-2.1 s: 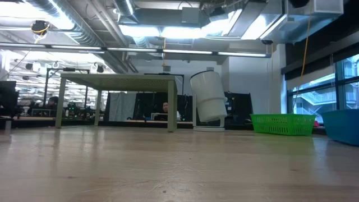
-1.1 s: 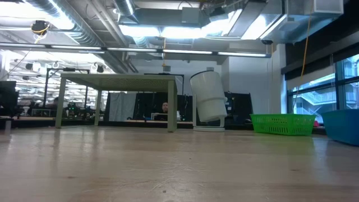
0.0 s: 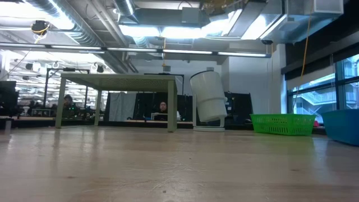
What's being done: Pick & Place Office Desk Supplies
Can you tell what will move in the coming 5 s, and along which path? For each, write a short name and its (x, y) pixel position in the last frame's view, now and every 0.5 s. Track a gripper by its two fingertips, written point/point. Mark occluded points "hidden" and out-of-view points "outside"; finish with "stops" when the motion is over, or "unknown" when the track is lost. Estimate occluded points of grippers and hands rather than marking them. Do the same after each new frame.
yellow rubber band: (218, 8) (256, 38) (270, 88) (272, 93) (280, 100) (276, 104) hidden hidden hidden hidden hidden
robot's right gripper: outside (230, 24)/(230, 24) (252, 68)/(252, 68) (261, 73)/(261, 73) (271, 85)/(271, 84) (269, 89)/(273, 87) (267, 99)/(274, 99) (284, 56)/(284, 67) outside outside outside

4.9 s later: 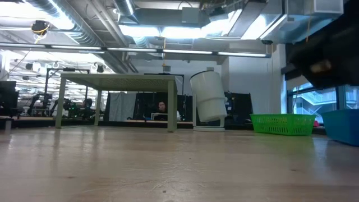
small black clip: hidden hidden hidden hidden hidden (262, 40) (279, 80) (282, 99) hidden hidden hidden
robot's left gripper: outside outside outside outside outside outside outside outside outside (208, 0)/outside (212, 11)/(216, 7)
robot's right gripper: outside outside outside (323, 74)/(320, 75) outside (250, 24)/(250, 24) (279, 86)/(279, 85) (285, 100)/(286, 100) (283, 100)/(289, 95) (278, 101)/(282, 95) (275, 106)/(277, 104)

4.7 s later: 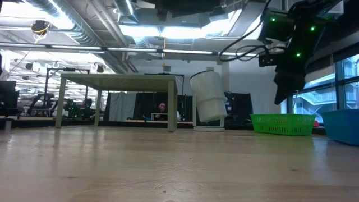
green plastic basket: (283, 125) (283, 125) (283, 125) (281, 125) (275, 124) (255, 119) (216, 109) (174, 101) (150, 110) (145, 121) (145, 121)
robot's left gripper: (213, 5)/(217, 1) (210, 17)/(215, 14) (209, 24)/(212, 22) (208, 27)/(211, 25) (207, 29)/(210, 28) (206, 28)/(209, 27) outside outside outside outside outside
robot's right gripper: (276, 104)/(277, 99) (273, 105)/(279, 103) (271, 113)/(279, 110) (275, 126)/(281, 123) (276, 127)/(277, 127) (279, 129)/(279, 128) (246, 98)/(246, 98) (189, 105)/(189, 105) (162, 109)/(163, 110) (195, 81)/(196, 87) (293, 84)/(289, 87)

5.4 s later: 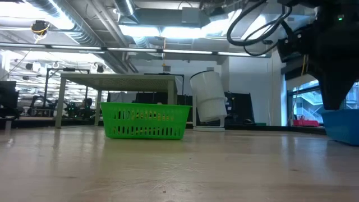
green plastic basket: (145, 121) (145, 121) (145, 121) (145, 121) (145, 121) (141, 121) (136, 121) (133, 120) (130, 120) stops
blue plastic basket: (348, 127) (348, 127) (348, 127) (348, 127) (350, 121) (294, 118) (224, 115) (208, 117) (206, 119) (204, 122) (204, 122)
robot's right gripper: (334, 109)/(330, 109) (347, 97)/(347, 97) outside outside outside (258, 95)/(258, 95) (204, 115)/(204, 115) (196, 114)/(196, 114) (207, 95)/(209, 99) (297, 35)/(301, 46) outside

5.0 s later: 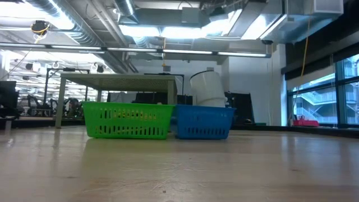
red plastic basket: hidden hidden hidden (356, 111) (286, 75) (230, 100) (210, 117) (200, 125) stops
robot's left gripper: outside outside outside outside outside outside outside outside outside outside (111, 83)/(101, 83)
robot's right gripper: outside outside outside outside (241, 82)/(241, 82) (202, 104)/(202, 105) (202, 109)/(200, 113) (233, 53)/(225, 58) (268, 56)/(263, 60) (283, 83)/(278, 85) (281, 105)/(280, 107)

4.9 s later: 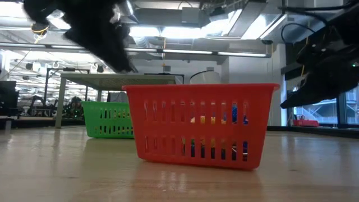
green plastic basket: (128, 120) (128, 120) (127, 120) (128, 116) (132, 98) (126, 76) (120, 55) (112, 47) (102, 58) (95, 64) (95, 64)
robot's left gripper: (130, 69)/(123, 69) (81, 98)/(65, 98) (100, 101)/(84, 105) (90, 120)/(88, 121) (93, 103)/(93, 103) (111, 54)/(111, 54) (110, 47)/(110, 47) (98, 48)/(98, 48) (84, 63)/(83, 63) stops
robot's right gripper: (283, 106)/(281, 107) (284, 107)/(283, 109) (293, 110)/(290, 112) stops

